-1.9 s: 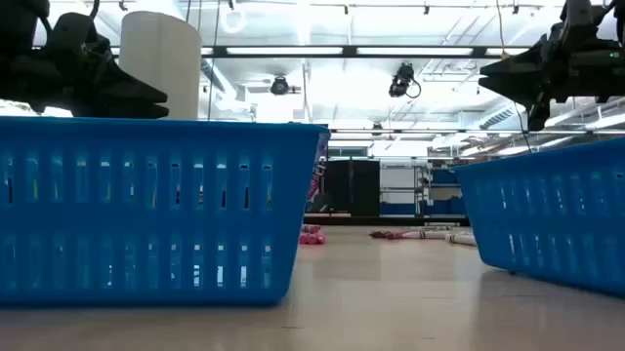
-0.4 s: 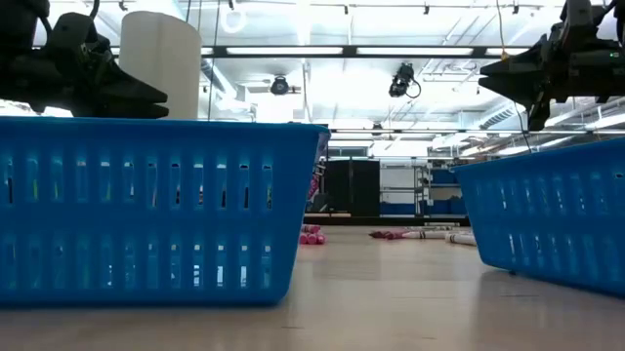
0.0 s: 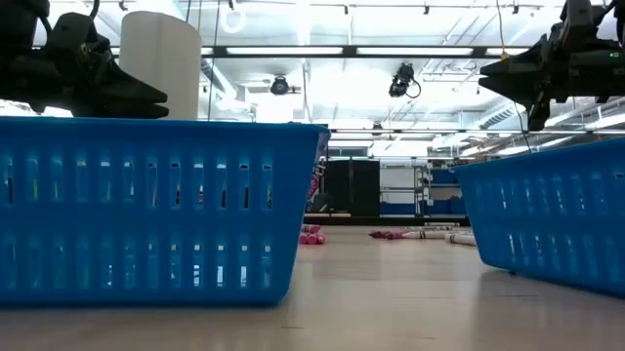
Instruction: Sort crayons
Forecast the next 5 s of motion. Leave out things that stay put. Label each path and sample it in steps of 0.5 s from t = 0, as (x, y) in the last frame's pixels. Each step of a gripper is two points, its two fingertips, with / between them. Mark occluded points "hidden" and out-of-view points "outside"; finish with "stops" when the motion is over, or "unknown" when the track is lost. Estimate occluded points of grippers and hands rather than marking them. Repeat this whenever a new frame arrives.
robot's left gripper: (167, 110)/(166, 98) (167, 110)/(166, 98) (167, 110)/(166, 98) (167, 110)/(166, 98) (167, 110)/(166, 98) (169, 101)/(168, 88) (170, 99)/(168, 84) (170, 72)/(168, 57) (163, 28)/(158, 13) (175, 16)/(174, 3) (201, 37)/(201, 28)
robot's right gripper: (479, 73)/(478, 82) (479, 73)/(478, 82) (479, 73)/(478, 82) (479, 73)/(478, 82) (479, 73)/(478, 82) (479, 73)/(478, 82) (480, 69)/(478, 78) (485, 45)/(483, 55) (482, 43)/(481, 52) (458, 8)/(460, 15) (397, 42)/(399, 46)

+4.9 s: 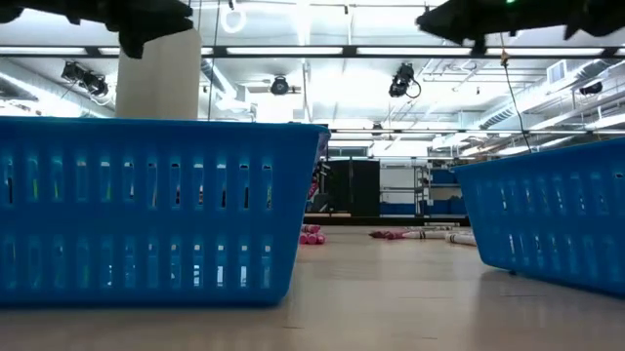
white marker with dark cap: (430, 229) (430, 229) (430, 229) (430, 229) (430, 229) (430, 229) (430, 229) (430, 229) (433, 227) (414, 194) (403, 139)
robot's left gripper: (194, 25)/(193, 14) (213, 54)/(214, 47) (225, 92)/(227, 87) (229, 118)/(233, 114) stops
robot's right gripper: (412, 24)/(415, 29) (363, 61)/(366, 64) (346, 107)/(348, 109) (354, 148)/(356, 149) (393, 191)/(393, 190) (422, 214)/(420, 212) (433, 229)/(431, 226) (436, 231)/(435, 230) (438, 229)/(437, 229) (419, 195)/(419, 194) (406, 138)/(406, 138)

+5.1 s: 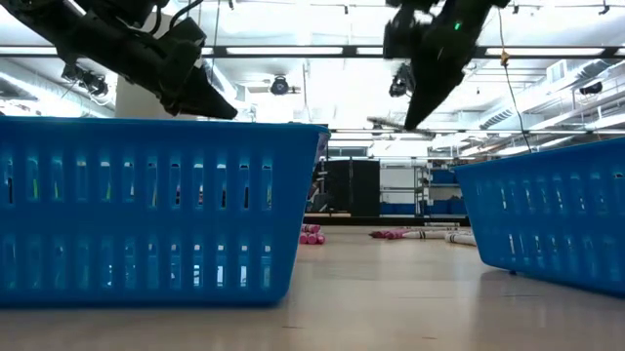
white marker with dark cap: (401, 127) (503, 105) (567, 114) (574, 169) (580, 224) (584, 257) stops
white marker with dark cap: hidden hidden hidden hidden hidden hidden hidden hidden hidden (526, 90) (576, 110)
robot's left gripper: (234, 113)/(237, 110) (240, 98)/(244, 94) (241, 94)/(245, 87) (243, 88)/(247, 80) (243, 88)/(247, 81) (243, 90)/(247, 83) stops
robot's right gripper: (409, 126)/(408, 127) (455, 80)/(454, 82) outside (620, 159)/(589, 164) (539, 184)/(527, 182) (540, 229)/(530, 227) (547, 246)/(542, 245) (543, 214)/(540, 213) (502, 120)/(500, 120) (532, 60)/(529, 63) outside/(616, 165)

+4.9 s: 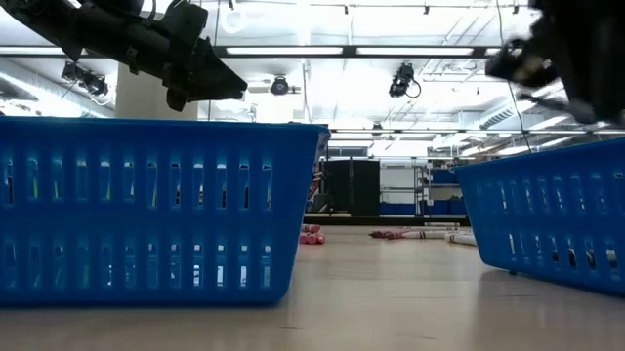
white marker with dark cap: (437, 230) (437, 230) (437, 230) (437, 230) (437, 230) (437, 230) (435, 209) (463, 156) hidden hidden hidden
robot's left gripper: (242, 93)/(246, 85) (242, 94)/(246, 86) (241, 94)/(245, 87) (239, 101)/(243, 94) (235, 108)/(238, 104) (233, 110)/(237, 108) (237, 101)/(240, 99) (236, 98)/(239, 97) (243, 78)/(248, 76) (244, 78)/(248, 75) (243, 115)/(245, 108)
robot's right gripper: (607, 126)/(601, 129) (591, 137)/(567, 145) (520, 175)/(510, 175) (444, 207)/(440, 205) (432, 223)/(430, 221) (436, 232)/(435, 232) (433, 219)/(433, 219) (466, 140)/(464, 141) (581, 164)/(577, 166) outside (523, 129)/(514, 133)

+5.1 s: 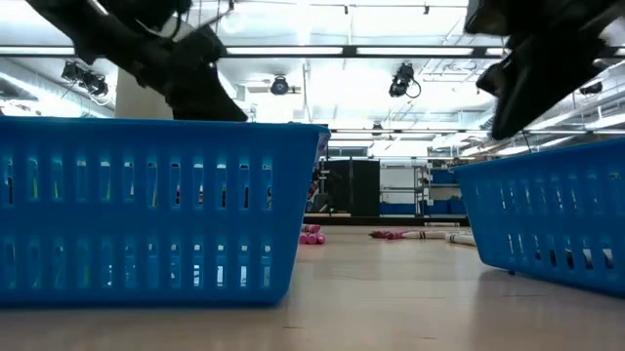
robot's left gripper: (244, 128)/(247, 121) (263, 183)/(270, 182) (264, 223)/(271, 224) (262, 233)/(265, 233) (270, 193)/(270, 193) (213, 125)/(214, 125) (92, 118)/(93, 118) (26, 197)/(27, 197) (15, 224)/(19, 223) (85, 152)/(90, 151) (184, 162)/(189, 161)
robot's right gripper: (499, 138)/(493, 140) (429, 143)/(426, 144) (425, 145)/(422, 146) (420, 138)/(417, 140) (415, 138)/(414, 139) (402, 129)/(402, 128) (372, 112)/(372, 112) (367, 105)/(367, 106) stops

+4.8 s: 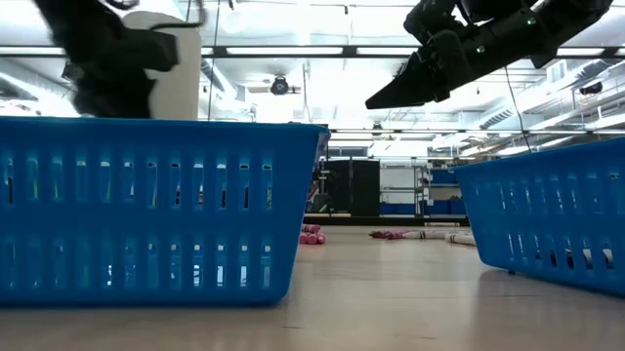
robot's left gripper: (155, 152)/(160, 150) (218, 177)/(223, 177) (268, 199)/(273, 199) (295, 220)/(300, 220) (296, 231)/(297, 231) (276, 216)/(276, 216) (228, 137)/(228, 137) (141, 142)/(141, 141) (87, 167)/(87, 167) (53, 156)/(53, 155) (42, 174)/(42, 174)
robot's right gripper: (367, 104)/(366, 105) (367, 104)/(366, 105) (365, 122)/(365, 122) (373, 129)/(373, 129) (374, 128)/(373, 128) (381, 138)/(381, 138) (367, 131)/(368, 130) (360, 127)/(361, 126) (363, 131)/(364, 131) stops

